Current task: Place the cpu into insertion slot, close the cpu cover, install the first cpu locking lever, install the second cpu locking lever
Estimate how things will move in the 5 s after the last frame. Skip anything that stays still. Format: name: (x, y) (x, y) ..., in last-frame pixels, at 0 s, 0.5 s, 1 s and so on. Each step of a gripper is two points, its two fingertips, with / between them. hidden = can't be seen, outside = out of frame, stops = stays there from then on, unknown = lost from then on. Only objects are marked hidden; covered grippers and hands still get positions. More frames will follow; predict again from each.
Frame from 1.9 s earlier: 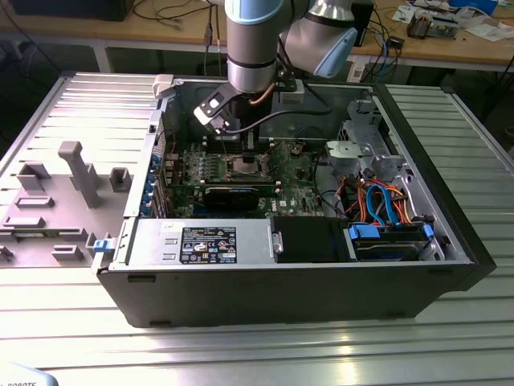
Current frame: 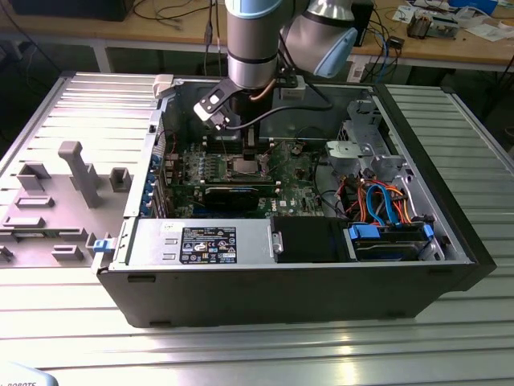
gripper: (249, 159)/(249, 159) (249, 157)/(249, 156) (249, 154)/(249, 154) (249, 151)/(249, 151) (249, 151)/(249, 151) (249, 151)/(249, 151) (249, 149)/(249, 149) (250, 146)/(250, 146) (250, 146)/(250, 146) (253, 146)/(253, 146) (254, 144)/(253, 143)

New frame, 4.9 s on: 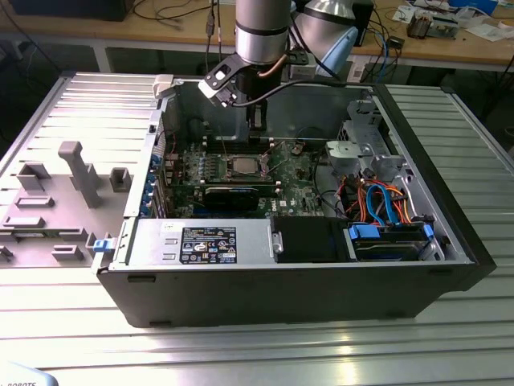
gripper: (253, 145)/(253, 145) (254, 142)/(254, 141) (255, 142)/(255, 141) (259, 142)/(259, 142) (263, 142)/(263, 142) (265, 142)/(265, 142) (266, 142)/(266, 142) (267, 142)/(267, 142) (269, 142)/(269, 142) stops

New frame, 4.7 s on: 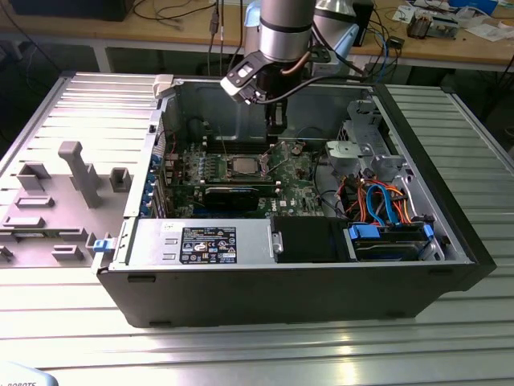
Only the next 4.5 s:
gripper: (271, 142)/(271, 142) (273, 142)/(273, 142) (275, 142)/(275, 142) (276, 142)/(276, 142) (276, 143)/(276, 142) (284, 144)/(284, 143) (296, 146)/(296, 146) (298, 150)/(298, 150) stops

